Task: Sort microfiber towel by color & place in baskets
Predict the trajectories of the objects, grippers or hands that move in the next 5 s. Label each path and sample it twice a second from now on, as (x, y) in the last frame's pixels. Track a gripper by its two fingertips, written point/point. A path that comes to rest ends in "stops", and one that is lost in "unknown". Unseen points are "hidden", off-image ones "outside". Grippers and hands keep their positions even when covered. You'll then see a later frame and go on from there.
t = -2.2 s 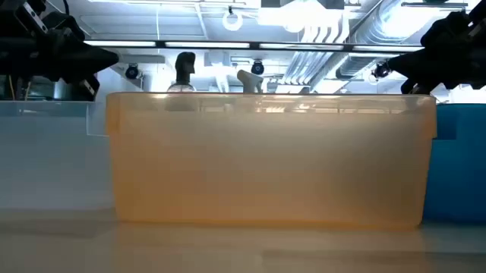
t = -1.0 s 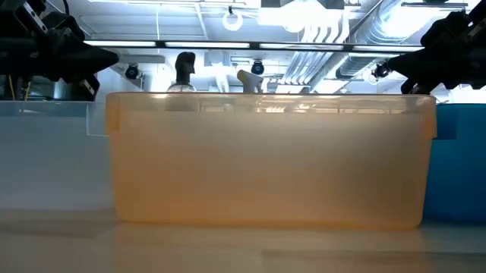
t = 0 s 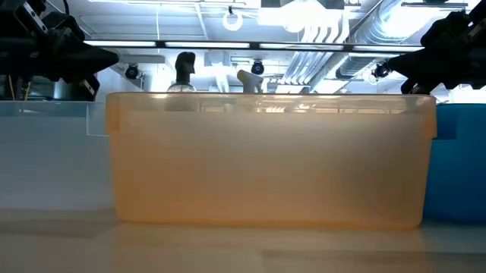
red microfiber towel: hidden hidden hidden hidden hidden hidden hidden hidden hidden (363, 9) (346, 39)
robot's right gripper: (388, 66)/(388, 66) (388, 66)/(388, 66) (388, 66)/(388, 66) (395, 4)/(395, 4) outside outside outside outside outside outside outside

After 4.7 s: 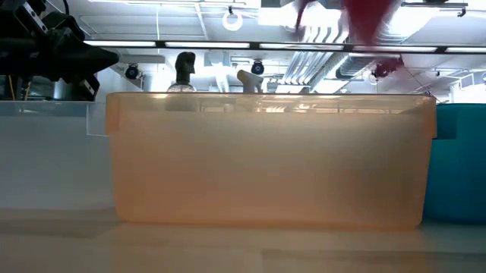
red microfiber towel: (363, 9) (332, 64) (257, 102) (264, 128) (272, 154) (279, 180) stops
yellow microfiber towel: hidden hidden hidden hidden hidden hidden hidden hidden (454, 55) (447, 44) (468, 63)
robot's right gripper: outside outside outside (283, 42)/(282, 60) (332, 81)/(330, 91) (370, 135)/(379, 130) (365, 147)/(371, 144) (375, 124)/(375, 124) outside outside outside

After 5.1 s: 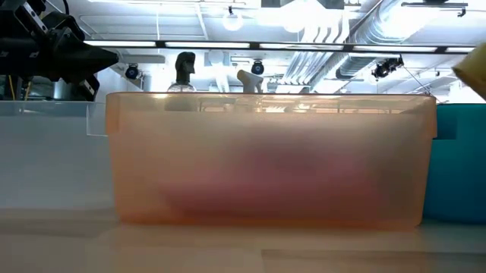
yellow microfiber towel: (474, 68) (453, 91) hidden (465, 102) stops
yellow microfiber towel: hidden hidden hidden hidden hidden hidden hidden hidden hidden (158, 82) (225, 53)
spray bottle with black nozzle: (182, 106) (182, 106) (182, 106) (182, 106) (182, 106) (182, 106) (182, 106) (182, 106) (194, 106) stops
robot's left gripper: (117, 60)/(117, 60) (117, 60)/(117, 60) (117, 60)/(117, 60) (117, 60)/(117, 60) (119, 16)/(119, 16) (128, 46)/(129, 37) (108, 131)/(110, 131) (130, 128)/(142, 130) (128, 154)/(140, 158) (157, 86)/(157, 86) outside
robot's right gripper: outside (440, 79)/(440, 79) (462, 121)/(466, 128) (411, 24)/(414, 61) outside/(329, 23) (317, 18)/(330, 39) (322, 31)/(336, 49) (322, 31)/(336, 49) (326, 42)/(339, 57) (322, 29)/(333, 49) outside

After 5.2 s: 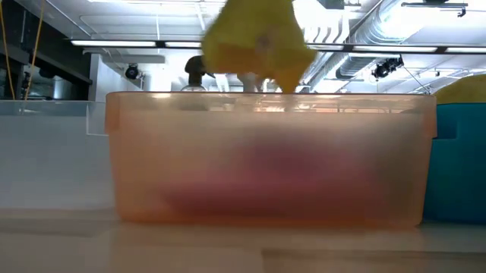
yellow microfiber towel: (258, 38) (295, 21) (309, 11) (377, 27) (434, 65) (429, 91) hidden hidden hidden hidden hidden
robot's left gripper: outside outside outside outside outside outside outside outside outside outside (131, 120)/(141, 118)
robot's right gripper: outside outside outside outside (458, 77)/(458, 77) (468, 150)/(468, 151) outside/(484, 133) (441, 63)/(434, 74) (473, 162)/(473, 163) (439, 85)/(439, 85) (359, 38)/(360, 45)

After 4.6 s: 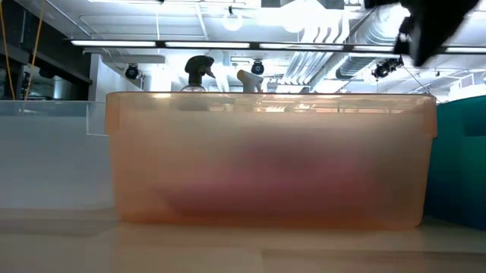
red microfiber towel: (279, 180) (279, 180) (279, 180) (279, 180) (279, 180) (279, 180) (279, 180) (279, 180) (275, 188) stops
red microfiber towel: hidden hidden hidden hidden hidden (215, 36) (257, 34) (275, 80) (266, 105) (270, 124) (273, 130)
robot's left gripper: outside (120, 136)/(131, 134) (136, 143)/(143, 144) (139, 162)/(142, 163) (151, 81)/(151, 81) outside outside outside (229, 53)/(229, 53) (248, 100)/(248, 96) (229, 95)/(227, 82)
robot's right gripper: (415, 65)/(415, 65) (359, 40)/(360, 49) (358, 45)/(362, 55) (354, 43)/(361, 54) (351, 43)/(357, 53) (346, 44)/(352, 51) (349, 47)/(353, 52) (358, 24)/(363, 34) outside/(353, 16) (334, 9)/(345, 26) (334, 39)/(343, 51)

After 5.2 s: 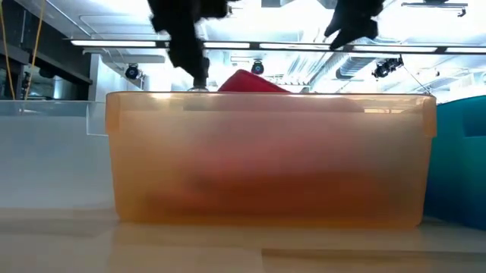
yellow microfiber towel: hidden hidden hidden hidden hidden hidden (360, 11) hidden (465, 32) hidden hidden
robot's left gripper: (198, 78)/(194, 58) outside outside outside outside outside outside outside outside outside (476, 16)/(476, 16)
robot's right gripper: (325, 37)/(331, 49) (317, 13)/(319, 33) (314, 1)/(321, 26) (312, 17)/(320, 42) outside outside outside outside outside outside outside

